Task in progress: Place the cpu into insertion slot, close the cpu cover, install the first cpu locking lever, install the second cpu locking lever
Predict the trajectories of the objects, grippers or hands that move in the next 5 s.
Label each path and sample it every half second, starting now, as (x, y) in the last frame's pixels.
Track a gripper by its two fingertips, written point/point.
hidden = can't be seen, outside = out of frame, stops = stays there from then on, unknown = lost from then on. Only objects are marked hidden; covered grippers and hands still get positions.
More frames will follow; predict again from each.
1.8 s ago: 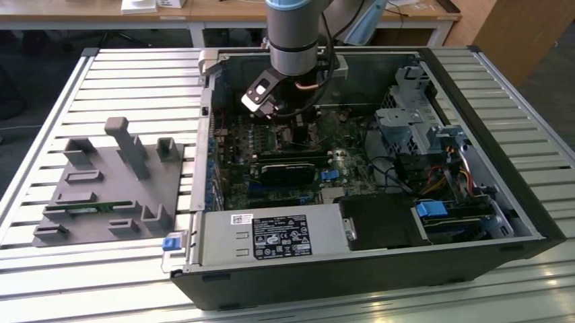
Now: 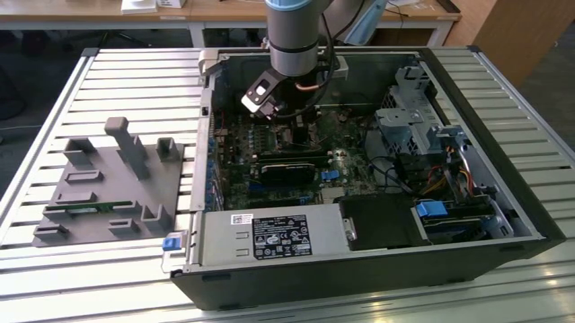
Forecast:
gripper: (297, 151)/(294, 134) (297, 150)/(294, 132) (298, 148)/(294, 130) (297, 144)/(295, 134) (296, 141)/(295, 136) stops

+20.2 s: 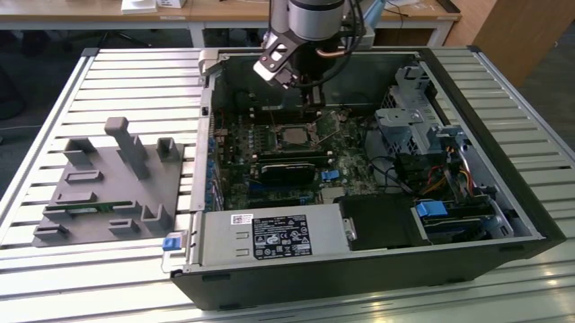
gripper: (308, 123)/(308, 121) (309, 122)/(308, 120) (310, 122)/(310, 120) (312, 122)/(312, 120) (314, 121)/(313, 119) (315, 120)/(314, 118) (318, 120)/(317, 118) (320, 120)/(320, 118) (324, 120)/(323, 118) (327, 120)/(326, 118) (330, 121)/(329, 119)

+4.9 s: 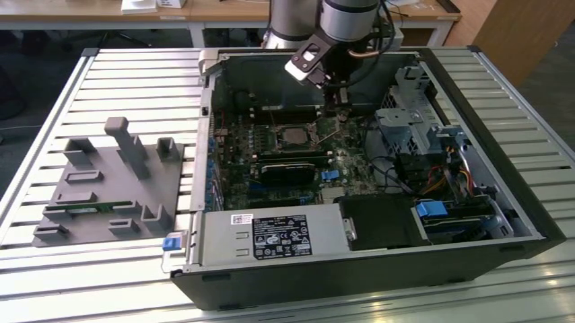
gripper: (329, 121)/(328, 119) (334, 121)/(333, 119) (337, 121)/(336, 119) (338, 121)/(337, 119) (340, 120)/(340, 118) (343, 120)/(342, 118) stops

